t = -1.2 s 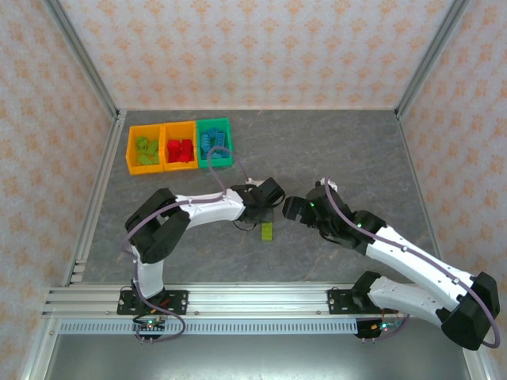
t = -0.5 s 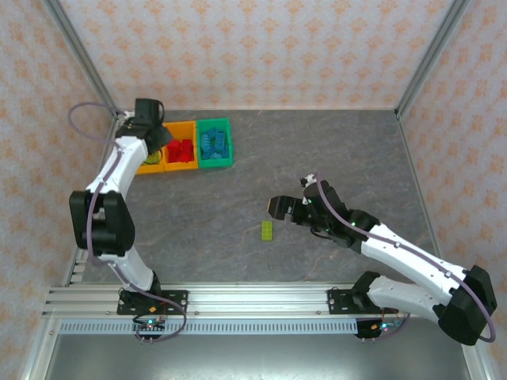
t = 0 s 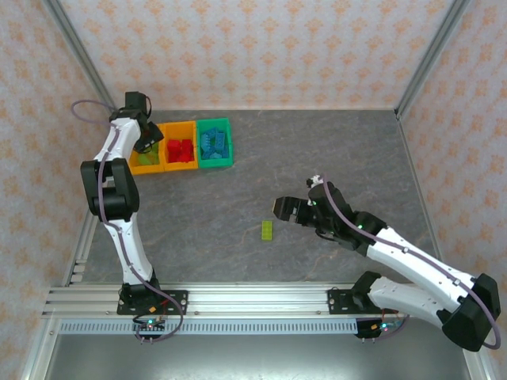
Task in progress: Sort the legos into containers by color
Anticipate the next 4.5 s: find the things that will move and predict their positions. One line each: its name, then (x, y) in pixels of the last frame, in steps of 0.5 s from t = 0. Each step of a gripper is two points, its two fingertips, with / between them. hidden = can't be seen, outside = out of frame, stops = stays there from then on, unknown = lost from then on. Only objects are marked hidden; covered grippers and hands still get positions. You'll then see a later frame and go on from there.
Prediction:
lime green rectangular lego brick: (267, 230) (267, 230) (266, 231) (264, 232) (261, 232) hidden hidden hidden hidden (145, 158)
robot's left gripper: (144, 147)/(155, 139) (174, 151)/(186, 143) (240, 201)/(256, 201) (258, 223)/(276, 225) (261, 227)/(267, 228) (222, 186)/(228, 185) (148, 139)/(153, 136) (141, 144)/(153, 137) (164, 164)/(184, 159) (145, 191)/(176, 186)
robot's right gripper: (278, 204)/(303, 209) (285, 199)/(311, 206) (295, 197)/(322, 206) (298, 197)/(325, 207) (299, 198)/(325, 208) (270, 204)/(293, 209) (264, 207)/(285, 208) (268, 203)/(291, 205) (339, 172)/(366, 185) (350, 179)/(376, 188)

